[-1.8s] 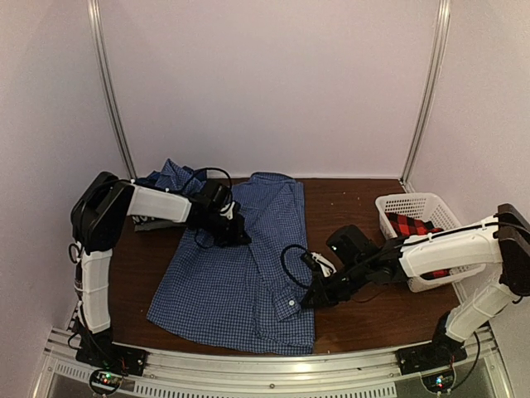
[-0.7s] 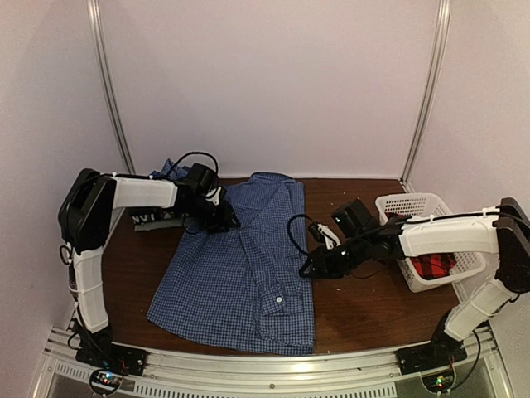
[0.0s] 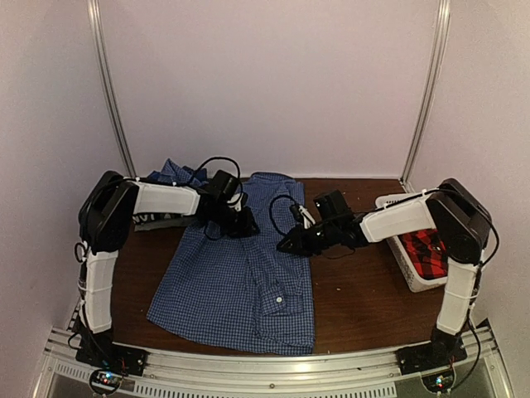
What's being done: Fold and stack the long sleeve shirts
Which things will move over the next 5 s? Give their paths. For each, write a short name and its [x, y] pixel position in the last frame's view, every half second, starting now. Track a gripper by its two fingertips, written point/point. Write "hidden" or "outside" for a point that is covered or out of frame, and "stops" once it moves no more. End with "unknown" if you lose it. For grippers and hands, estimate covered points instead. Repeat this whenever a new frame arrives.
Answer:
blue checkered long sleeve shirt: [238, 268] [240, 267] [240, 266] [240, 266] [240, 266] [240, 266] [240, 266] [240, 266] [244, 262] [266, 257] [280, 255]
robot's left gripper: [251, 234]/[259, 232] [246, 236]/[254, 233] [243, 213]/[252, 210] [240, 213]/[249, 210] [237, 214]/[246, 212] [231, 222]/[240, 219] [225, 221]/[234, 218] [213, 216]/[223, 213] [198, 259]/[209, 258] [238, 286]/[249, 288] [267, 290]/[278, 293]
robot's right gripper: [278, 248]/[283, 249] [294, 248]/[299, 250] [278, 192]/[283, 194] [278, 192]/[281, 194] [284, 185]/[290, 191] [298, 189]/[307, 194] [302, 212]/[310, 215] [302, 216]/[304, 217] [307, 215]/[307, 215] [326, 211]/[326, 211] [348, 211]/[349, 211]

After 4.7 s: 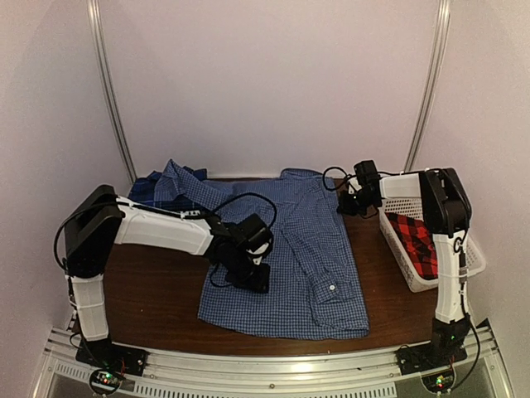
blue checkered long sleeve shirt: [277, 255] [281, 255] [285, 255] [286, 255] [286, 255] [286, 255] [289, 256] stops
robot's left gripper: [257, 289]/[268, 291] [269, 278]/[281, 280] [210, 201]/[227, 199] [170, 190]/[186, 186] [177, 187]/[186, 185] [193, 178]/[193, 177] [234, 168]/[234, 168] [248, 171]/[248, 171] [252, 173]/[252, 173] [250, 172]/[255, 167] [225, 171]/[236, 164]
robot's right gripper: [340, 211]/[340, 211] [347, 210]/[352, 211] [336, 195]/[352, 197] [316, 190]/[335, 190] [304, 194]/[323, 194] [290, 196]/[309, 193] [260, 189]/[282, 181] [251, 184]/[276, 168] [247, 190]/[265, 176] [262, 178]/[263, 178] [305, 157]/[305, 156]

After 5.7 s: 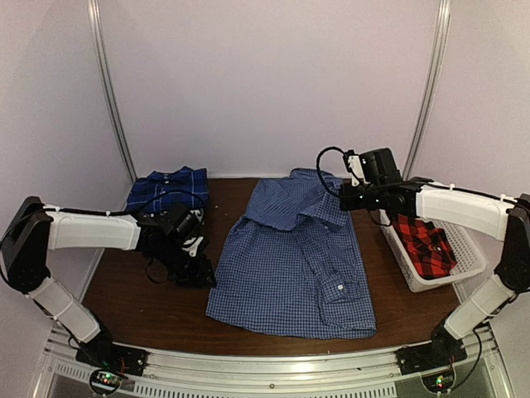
blue checkered long sleeve shirt: [294, 262] [294, 262] [290, 262] [286, 258] [293, 250] [302, 248] [306, 248] [308, 249] stops
robot's left gripper: [201, 286]/[216, 284] [206, 304]/[217, 304] [199, 298]/[200, 298] [201, 286]/[201, 286] [227, 276]/[227, 276] [256, 286]/[256, 286] [267, 294]/[267, 294] [284, 299]/[284, 299] [298, 303]/[298, 303] [304, 310]/[304, 310] [305, 311]/[311, 313]
robot's right gripper: [341, 195]/[341, 195] [343, 224]/[344, 224] [332, 234]/[333, 234] [321, 192]/[321, 192] [325, 128]/[325, 128] [341, 120]/[341, 120] [362, 126]/[362, 126] [362, 129]/[363, 130] [360, 129]/[361, 129] [357, 130]/[357, 130] [355, 135]/[355, 136]

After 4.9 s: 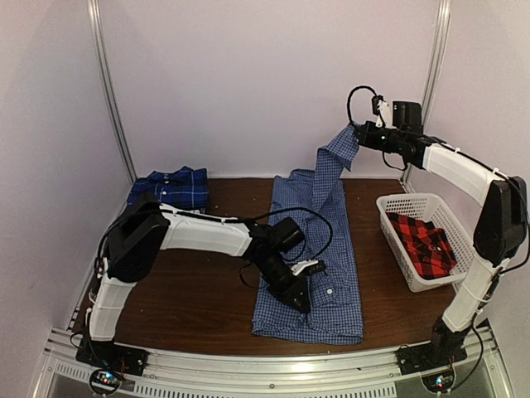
blue checkered long sleeve shirt: [310, 250] [309, 254] [308, 258] stops
robot's left gripper: [306, 312]/[309, 313] [306, 290]/[315, 292] [266, 240]/[275, 237] [268, 248]/[277, 245] [272, 269]/[283, 266] [274, 280]/[285, 278] [284, 274]/[286, 273] [289, 272]/[289, 272] [276, 276]/[276, 276] [268, 286]/[268, 286] [271, 280]/[271, 280]
robot's right gripper: [355, 132]/[356, 132] [353, 155]/[353, 155] [326, 214]/[326, 214] [298, 267]/[306, 260] [312, 257]/[324, 251] [310, 274]/[324, 267] [312, 275]/[323, 269] [312, 268]/[312, 268] [299, 298]/[299, 298] [294, 266]/[309, 260] [309, 202]/[320, 203]

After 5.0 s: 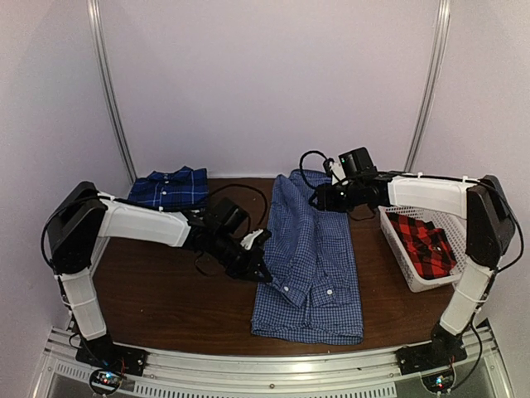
robot's left gripper: [271, 280]/[271, 280] [281, 263]/[281, 263] [286, 254]/[286, 254] [318, 188]/[318, 188] [337, 153]/[337, 153] [341, 145]/[341, 145] [342, 151]/[342, 151] [342, 153]/[342, 153] [342, 156]/[342, 156] [342, 162]/[342, 162] [327, 160]/[331, 156]
robot's right gripper: [309, 202]/[321, 204] [305, 202]/[315, 204] [295, 206]/[306, 209] [320, 180]/[332, 185] [357, 202]/[363, 206] [367, 197]/[378, 204] [341, 199]/[357, 206] [340, 165]/[353, 168] [342, 172]/[346, 172] [338, 170]/[342, 170] [368, 165]/[368, 165]

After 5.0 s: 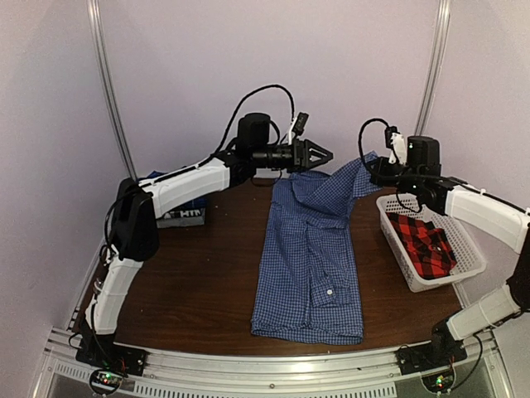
blue checkered long sleeve shirt: [311, 255] [312, 257] [312, 258] [307, 262] [307, 262] [307, 262] [307, 262] [307, 262] [307, 262] [306, 263] [301, 268]
robot's left gripper: [327, 160]/[331, 156] [296, 175]/[303, 171] [293, 188]/[299, 184] [265, 217]/[272, 212] [244, 208]/[252, 202] [241, 215]/[249, 210] [241, 220]/[248, 215] [246, 237]/[254, 233] [255, 256]/[264, 252] [259, 255]/[271, 251] [266, 251]/[269, 250]
robot's right gripper: [368, 165]/[368, 165] [386, 183]/[386, 183] [372, 176]/[372, 176] [302, 212]/[302, 212] [287, 253]/[287, 253] [279, 272]/[279, 271] [276, 285]/[282, 279] [286, 238]/[295, 236] [294, 213]/[300, 215] [302, 210]/[307, 214] [302, 210]/[308, 214]

